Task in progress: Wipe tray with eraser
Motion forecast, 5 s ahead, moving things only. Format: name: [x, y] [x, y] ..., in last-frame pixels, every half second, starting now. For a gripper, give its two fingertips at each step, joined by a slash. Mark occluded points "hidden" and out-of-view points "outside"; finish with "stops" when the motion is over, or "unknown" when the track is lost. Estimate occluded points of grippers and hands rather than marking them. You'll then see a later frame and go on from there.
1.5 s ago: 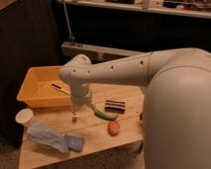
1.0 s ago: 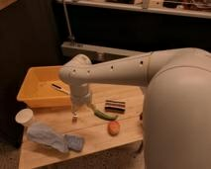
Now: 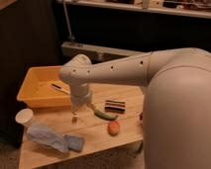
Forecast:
robot's right gripper: [73, 112]/[94, 110] [73, 112]/[94, 110] [74, 112]/[95, 108] [86, 106]/[105, 98] [90, 107]/[107, 97] [95, 108]/[109, 97] [97, 107]/[111, 95] [102, 104]/[112, 92] [104, 109]/[113, 97] [108, 107]/[117, 95] [111, 110]/[117, 98]

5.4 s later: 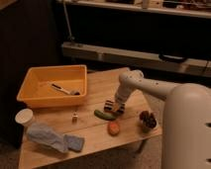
striped eraser: [114, 108] [112, 105] [106, 91] [91, 77] [75, 70] [69, 75] [63, 83] [68, 84] [66, 79] [59, 85] [60, 92]
robot's right gripper: [111, 110]/[115, 103] [110, 104]/[111, 103] [105, 89]/[106, 88] [92, 76]/[93, 75] [73, 69]/[74, 68] [68, 74]/[69, 73] [60, 84]/[61, 83] [66, 84]/[67, 83] [66, 77]/[67, 77] [57, 84]/[58, 83] [58, 93]/[59, 93]

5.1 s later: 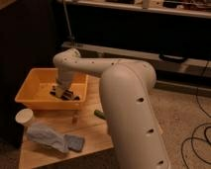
striped eraser: [61, 93] [73, 90] [72, 84] [58, 88] [68, 91] [78, 85] [71, 84] [65, 90] [71, 94] [78, 92] [80, 87]
orange plastic tray: [54, 89] [55, 89] [58, 89] [58, 89] [58, 89] [58, 89] [58, 89] [58, 89] [58, 91] [59, 91] [62, 91]
white and black dish brush: [66, 93] [67, 93] [70, 92] [70, 92] [70, 92] [70, 92] [70, 92] [70, 92] [70, 94] [70, 94] [73, 93]
robot's right gripper: [60, 94]/[61, 93] [74, 88]/[75, 87] [71, 83]/[72, 83] [57, 88]/[58, 87] [66, 91]/[67, 90] [77, 84]/[78, 83] [69, 82]/[70, 82] [64, 90]/[64, 89] [70, 97]/[71, 96] [77, 92]/[78, 91] [81, 85]/[82, 84]

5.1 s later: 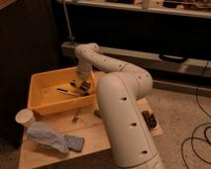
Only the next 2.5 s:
striped eraser: [80, 86] [68, 91] [65, 100] [78, 97] [79, 92] [71, 88]
orange plastic tray: [63, 91] [63, 91] [63, 95] [63, 95] [64, 95] [65, 94]
white and black dish brush: [74, 93] [74, 93] [75, 97] [76, 95] [78, 94] [79, 94]
robot's right gripper: [79, 85]/[80, 84] [67, 91]/[68, 90] [64, 100]/[64, 99] [75, 98]/[76, 97] [84, 87]/[84, 86] [71, 85]/[72, 84]

